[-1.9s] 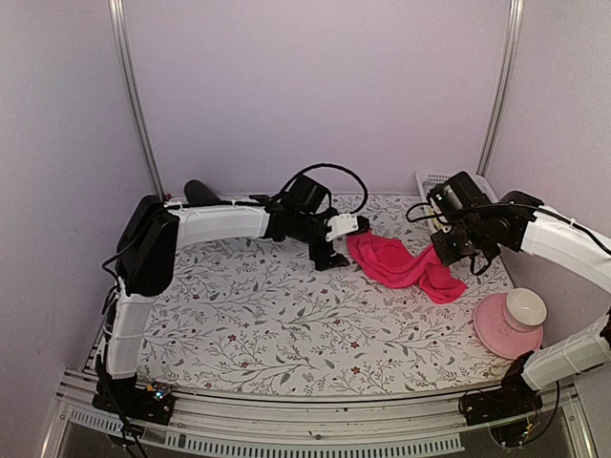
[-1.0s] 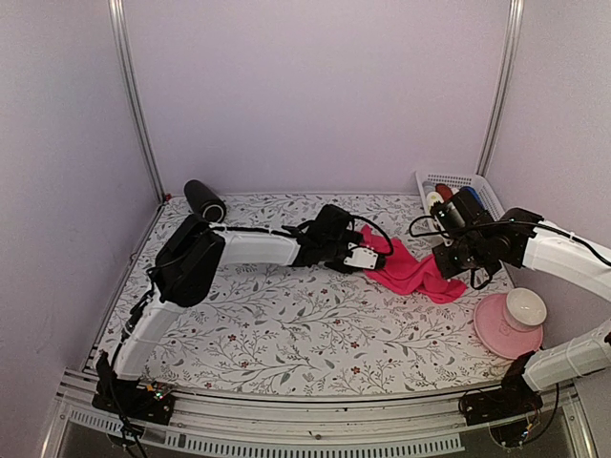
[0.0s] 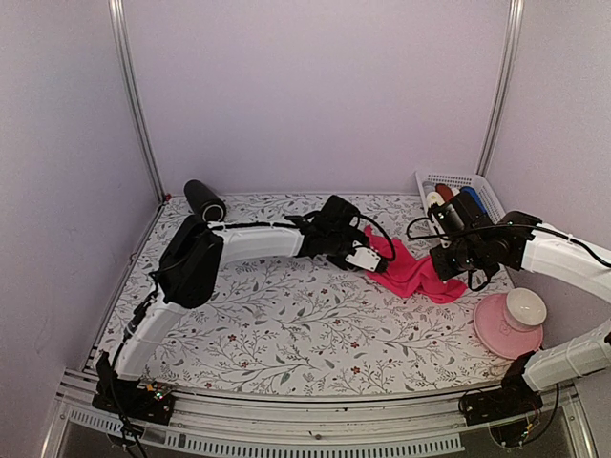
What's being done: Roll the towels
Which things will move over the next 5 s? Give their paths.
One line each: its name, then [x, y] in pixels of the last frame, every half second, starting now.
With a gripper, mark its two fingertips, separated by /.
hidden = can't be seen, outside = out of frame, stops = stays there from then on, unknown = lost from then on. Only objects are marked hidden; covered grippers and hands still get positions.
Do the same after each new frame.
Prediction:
pink towel: [410, 268] [410, 268] [411, 265] [353, 271] [322, 284] [333, 284] [333, 284] [333, 284] [333, 284] [333, 283] [307, 280]
robot's left gripper: [366, 245]/[359, 259] [365, 253]/[363, 257] [354, 239]/[354, 239] [269, 216]/[269, 216] [266, 288]/[266, 288] [285, 273]/[288, 295] [262, 299]/[257, 324] [271, 310]/[265, 328] [275, 317]/[271, 325] [274, 318]/[274, 318] [214, 237]/[214, 237]
robot's right gripper: [442, 258]/[444, 258] [442, 258]/[444, 258] [440, 255]/[442, 254] [414, 244]/[415, 243] [396, 260]/[398, 259] [423, 260]/[424, 259] [417, 258]/[419, 257] [415, 255]/[417, 254] [414, 252]/[416, 252] [411, 252]/[413, 251] [376, 278]/[382, 271]

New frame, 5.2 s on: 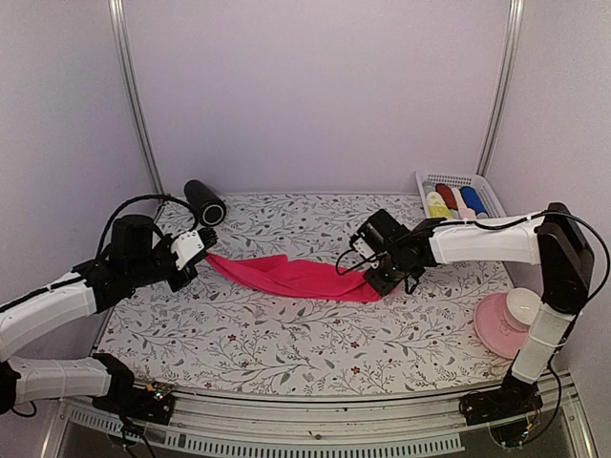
pink towel: [295, 279] [296, 280] [300, 280] [300, 279] [287, 281] [273, 284] stops
robot's left gripper: [206, 254]/[206, 254] [205, 259]/[205, 259] [203, 258]/[203, 258] [199, 254]/[199, 254] [180, 204]/[180, 204] [195, 239]/[195, 239] stops
robot's right gripper: [372, 284]/[386, 271] [370, 282]/[398, 263] [386, 276]/[408, 267] [389, 265]/[390, 264] [389, 230]/[391, 229] [346, 283]/[349, 279] [349, 295]/[367, 274] [346, 299]/[377, 283] [339, 312]/[358, 306] [338, 313]/[350, 311] [340, 311]/[349, 309]

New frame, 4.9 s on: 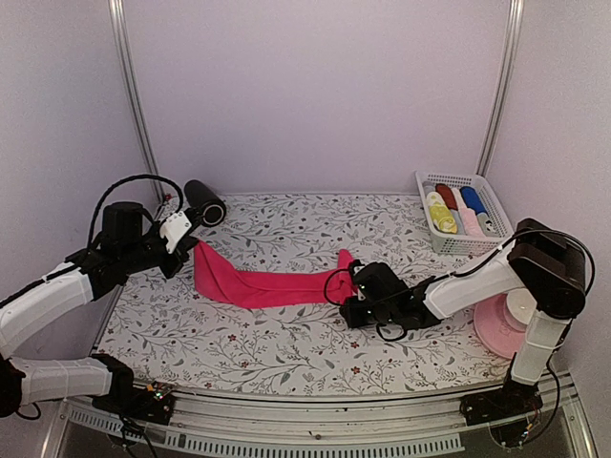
pink towel: [270, 285] [267, 282] [274, 244] [292, 232] [308, 266] [308, 254] [305, 260] [284, 247] [271, 255] [264, 236] [252, 242]
robot's left gripper: [196, 242]/[196, 242] [194, 234]/[194, 234] [164, 167]/[164, 167] [146, 152]/[146, 152] [187, 226]/[187, 226] [199, 220]/[199, 220] [191, 229]/[191, 229] [158, 200]/[158, 200] [140, 201]/[140, 201] [148, 215]/[148, 215] [124, 208]/[124, 208]
robot's right gripper: [340, 311]/[349, 309] [352, 295]/[353, 295] [419, 228]/[421, 227] [460, 197]/[462, 196] [414, 195]/[415, 195] [399, 189]/[400, 188] [408, 215]/[409, 214] [402, 199]/[404, 198] [397, 191]/[399, 190] [374, 192]/[375, 191] [376, 196]/[378, 195]

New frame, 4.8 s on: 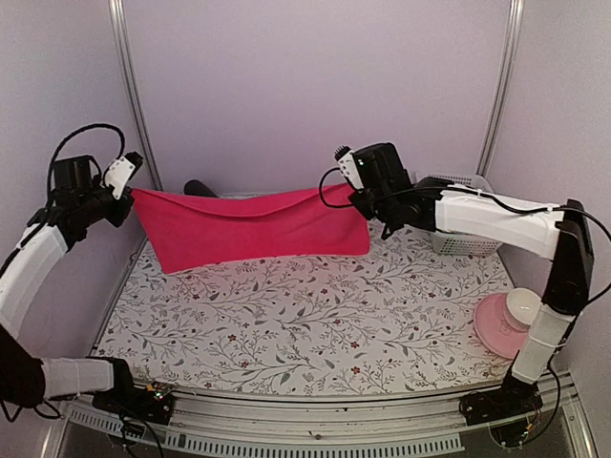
pink towel: [250, 228] [254, 265] [261, 281] [262, 271] [262, 273] [262, 280] [261, 284] stops
robot's left gripper: [130, 192]/[130, 192] [119, 201]/[119, 201] [152, 257]/[152, 257] [152, 229]/[152, 229] [151, 233]/[151, 233] [149, 263]/[149, 263] [142, 278]/[142, 278] [145, 287]/[145, 287] [149, 300]/[149, 300] stops
robot's right gripper: [367, 185]/[368, 184] [383, 189]/[385, 188] [362, 227]/[362, 226] [354, 218]/[355, 217] [360, 226]/[361, 225] [367, 256]/[367, 255] [375, 265]/[376, 264] [375, 274]/[376, 273] [377, 288]/[378, 287] stops

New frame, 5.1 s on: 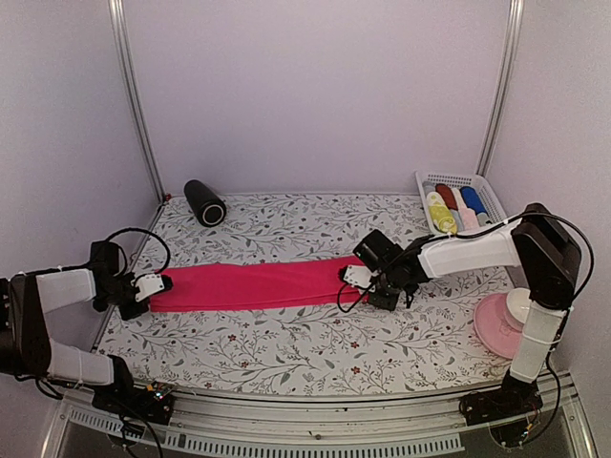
robot's left gripper: [147, 301]/[147, 301] [138, 283]/[145, 305] [143, 236]/[159, 266] [222, 232]/[233, 268] [258, 255]/[264, 290] [258, 261]/[262, 296] [261, 258]/[265, 293] [224, 214]/[241, 244] [216, 236]/[230, 266] [210, 236]/[225, 266] [208, 218]/[227, 248]
robot's right gripper: [378, 292]/[378, 291] [375, 305]/[381, 285] [349, 274]/[368, 240] [355, 260]/[379, 235] [359, 263]/[383, 239] [361, 256]/[385, 233] [361, 257]/[385, 233] [339, 260]/[364, 233] [335, 284]/[359, 258] [339, 290]/[362, 263] [293, 245]/[321, 223]

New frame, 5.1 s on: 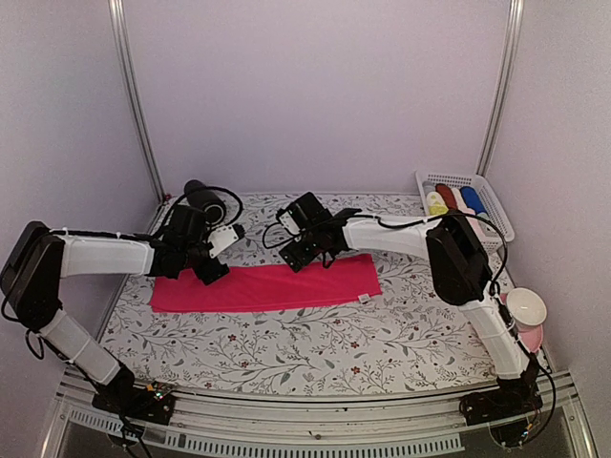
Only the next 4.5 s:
pink towel: [266, 286] [266, 286] [266, 284] [266, 284] [266, 284] [268, 285] [281, 287] [318, 283] [300, 283] [290, 286]
robot's left gripper: [207, 236]/[224, 266] [204, 267]/[217, 297] [203, 265]/[217, 297] [198, 246]/[215, 277] [180, 248]/[200, 278] [174, 246]/[196, 275] [171, 242]/[194, 271] [170, 243]/[193, 271] [169, 243]/[192, 271] [164, 242]/[188, 268]
robot's right gripper: [287, 259]/[313, 237] [286, 263]/[312, 242] [291, 258]/[318, 237] [339, 238]/[373, 229] [359, 282]/[387, 281] [360, 280]/[378, 281] [372, 282]/[374, 283] [424, 236]/[425, 236] [314, 233]/[315, 233] [264, 264]/[265, 263]

